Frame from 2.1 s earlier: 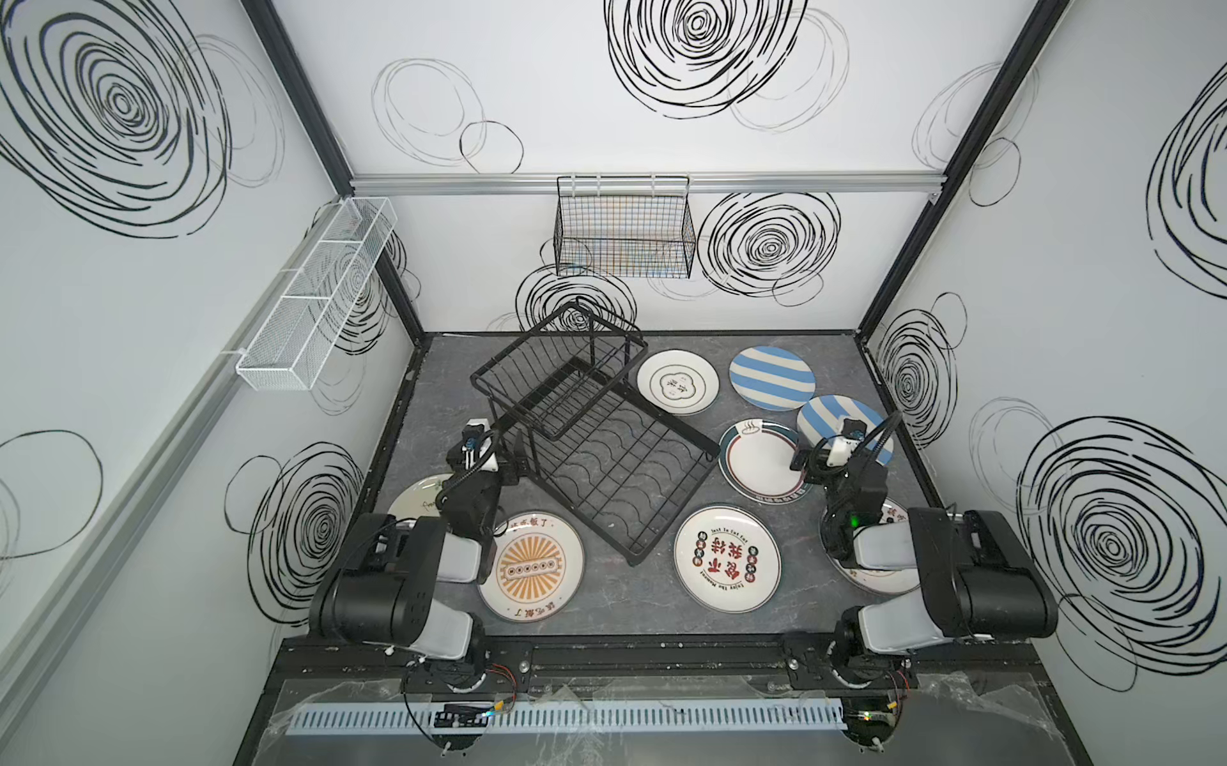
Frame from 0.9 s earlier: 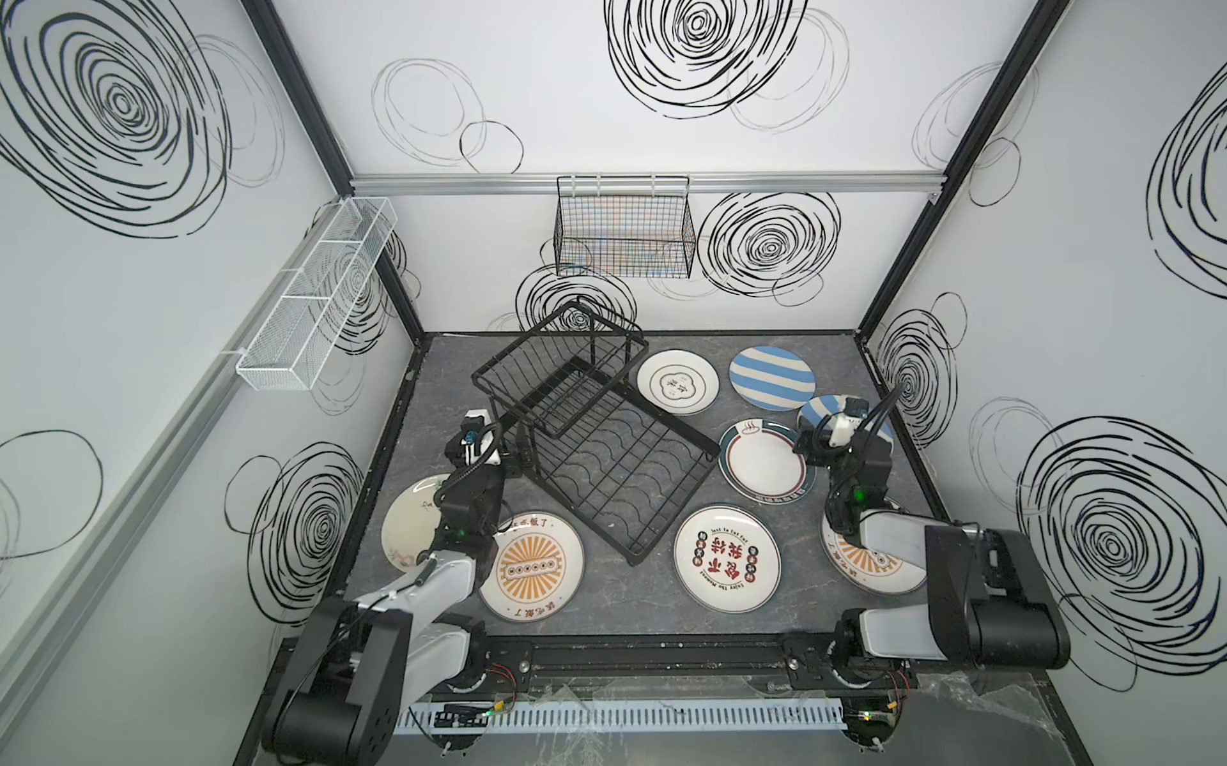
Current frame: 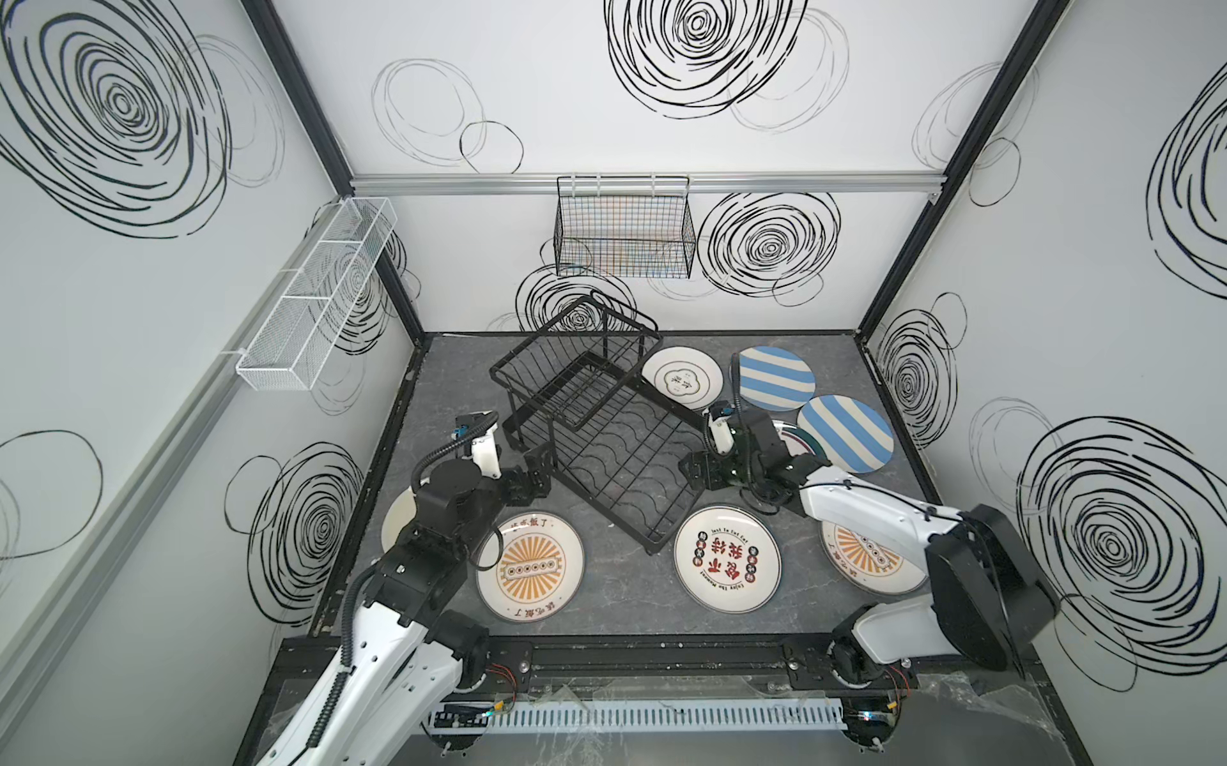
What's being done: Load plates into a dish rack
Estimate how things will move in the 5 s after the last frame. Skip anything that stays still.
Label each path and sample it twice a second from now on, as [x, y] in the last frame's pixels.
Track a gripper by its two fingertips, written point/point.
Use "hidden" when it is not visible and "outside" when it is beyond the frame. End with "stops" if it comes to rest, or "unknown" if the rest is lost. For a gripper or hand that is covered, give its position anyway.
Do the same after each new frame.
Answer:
robot's left gripper: [500, 447]/[549, 444] [495, 447]/[542, 444] [500, 449]/[546, 447] [502, 452]/[548, 450] [510, 454]/[556, 455] [561, 484]/[604, 498] [588, 492]/[629, 513] [575, 488]/[618, 501] [575, 490]/[617, 501] stops
robot's right gripper: [677, 468]/[712, 460] [682, 419]/[720, 406] [674, 430]/[707, 411] [659, 437]/[690, 418] [652, 432]/[683, 415] [715, 478]/[756, 475] [739, 527]/[777, 536] [752, 549]/[786, 563] [750, 551]/[773, 564] [751, 556]/[765, 564] [753, 552]/[756, 553]

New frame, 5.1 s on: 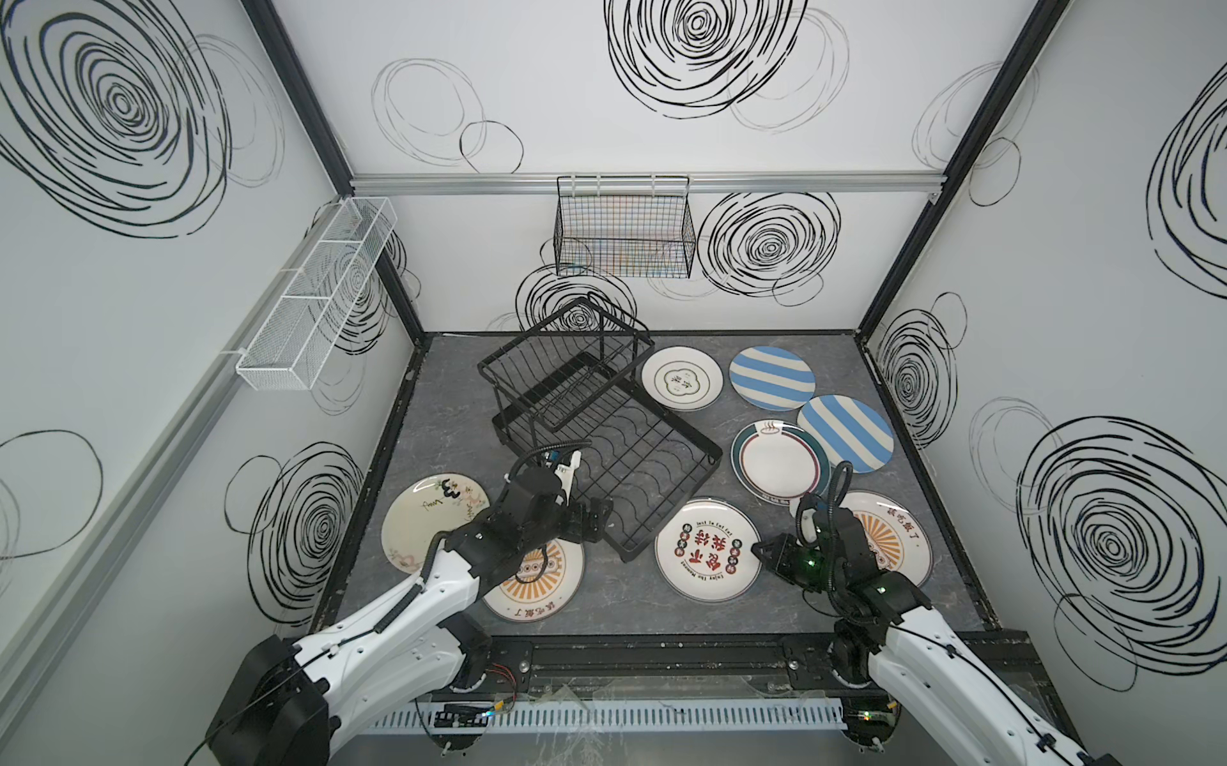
white plate with red characters: [709, 550] [736, 517] [746, 446] [736, 373] [684, 311] [645, 294] [627, 302] [616, 307] [616, 297] [617, 288] [616, 285]
robot's left gripper: [568, 495]/[611, 504] [559, 473]/[602, 482] [577, 493]/[621, 507] [615, 513]/[654, 539] [644, 531]/[678, 565] [657, 537]/[689, 574] [641, 535]/[675, 568] [564, 479]/[605, 494] [548, 479]/[590, 488] stops
robot's right gripper: [754, 552]/[756, 553] [781, 514]/[784, 515] [803, 453]/[806, 453] [779, 357]/[782, 357] [735, 295]/[739, 294] [686, 294]/[690, 292] [664, 301]/[667, 300] [647, 306]/[650, 305] [638, 301]/[641, 299] [649, 285]/[652, 284] [647, 286]/[650, 285]

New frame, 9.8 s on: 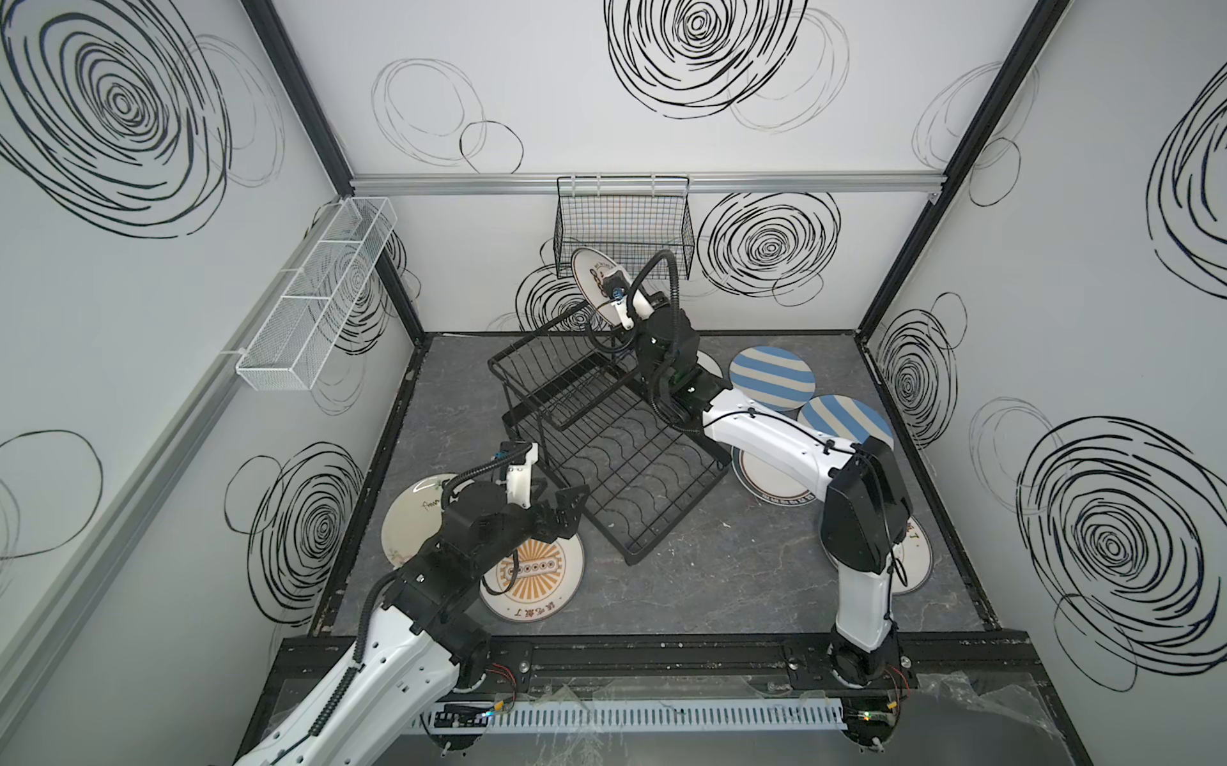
white plate with red characters: [604, 289] [602, 295] [600, 292] [599, 290] [611, 296] [622, 302] [627, 304] [625, 306] [631, 306] [625, 307] [616, 308]
robot's right gripper: [637, 283]/[640, 282] [634, 289]/[636, 287] [632, 280]/[635, 279] [630, 277]/[633, 276] [646, 290]/[649, 288] [652, 290]/[664, 285] [652, 286]/[676, 276] [638, 292]/[675, 274] [695, 301]/[747, 287] [676, 364]/[721, 345] [684, 382]/[723, 368]

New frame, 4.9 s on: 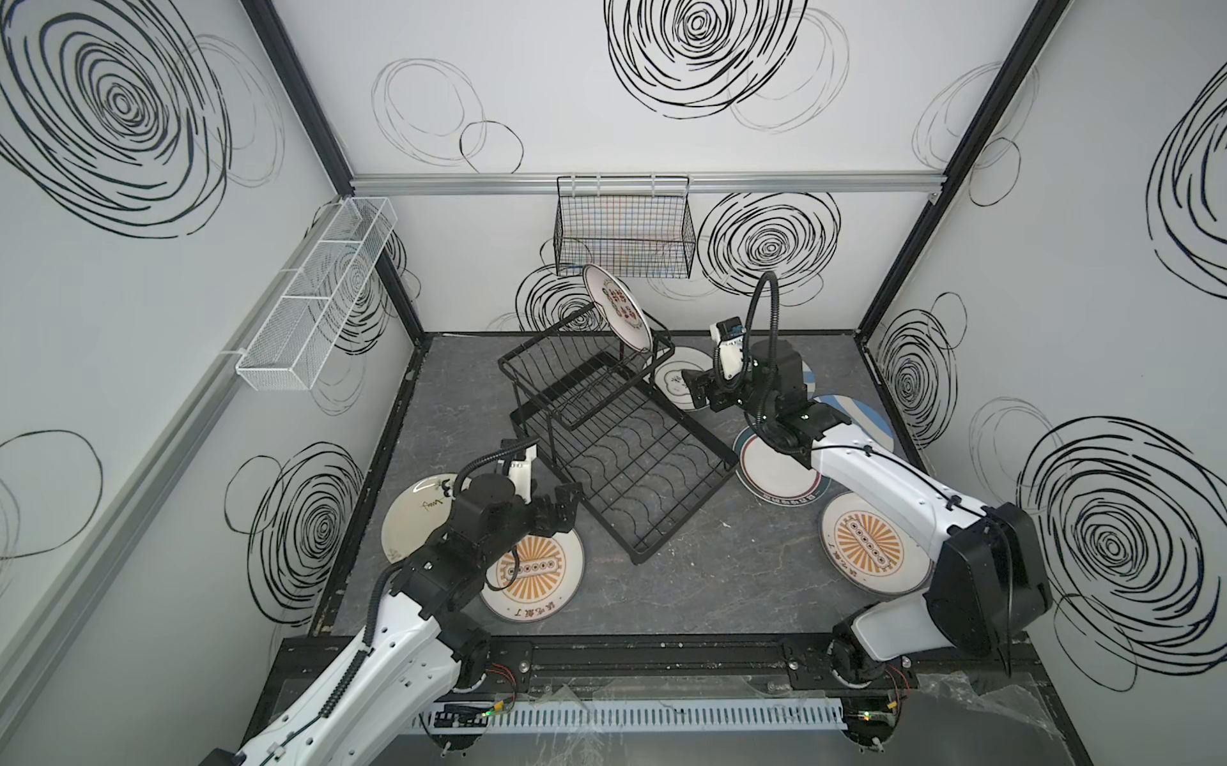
robot's right gripper: [683, 374]/[724, 358] [666, 419]/[699, 406] [641, 417]/[670, 402] [624, 418]/[652, 401] [660, 434]/[696, 416] [682, 434]/[720, 416] [666, 430]/[701, 414] [665, 421]/[702, 405] [672, 435]/[710, 413] [697, 430]/[738, 412] [691, 342]/[731, 327]

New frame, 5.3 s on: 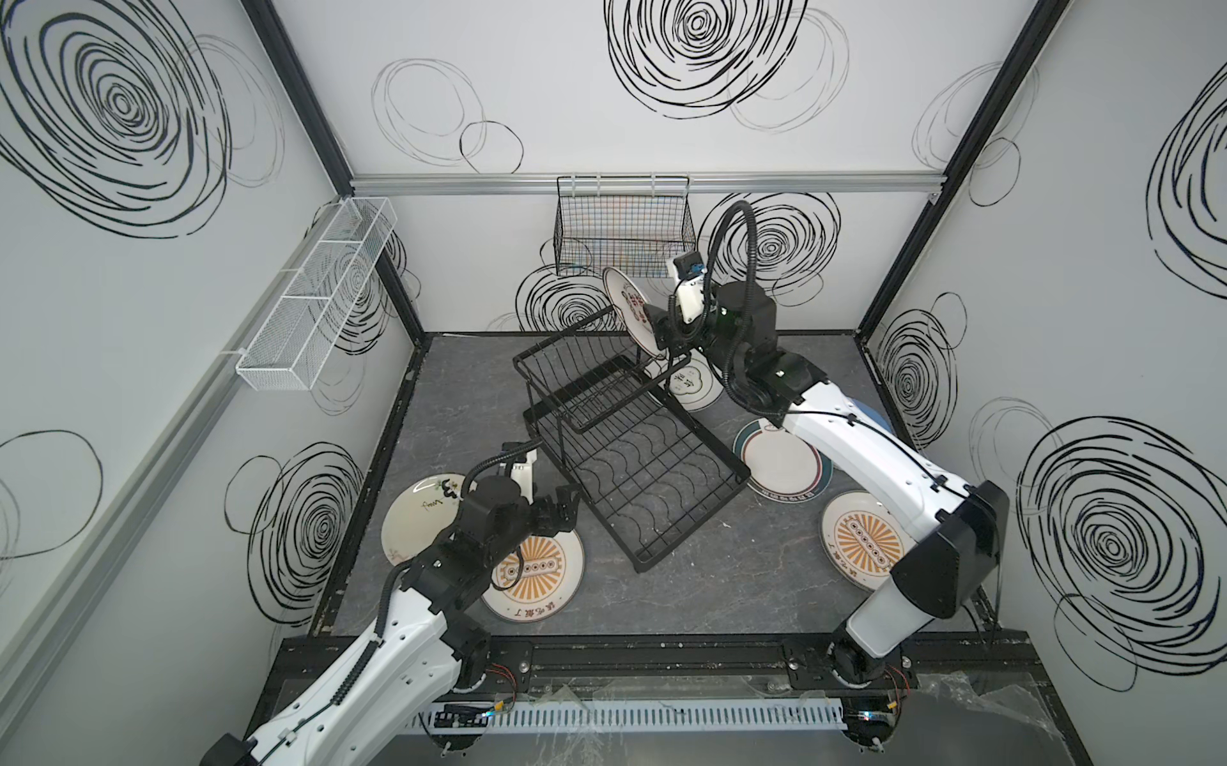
white plate with red characters: [635, 312] [635, 312] [638, 309] [635, 301] [636, 287] [640, 296] [640, 299] [640, 289] [642, 292] [648, 298] [657, 305]
robot's right gripper: [645, 306]/[682, 288] [633, 305]/[659, 291] [653, 291]/[658, 288] [654, 284]/[658, 282] [658, 267]/[662, 265] [662, 286]/[665, 284] [662, 285]/[665, 283] [663, 274]/[667, 272] [662, 283]/[665, 281] [678, 286]/[682, 284] [689, 291]/[695, 288]

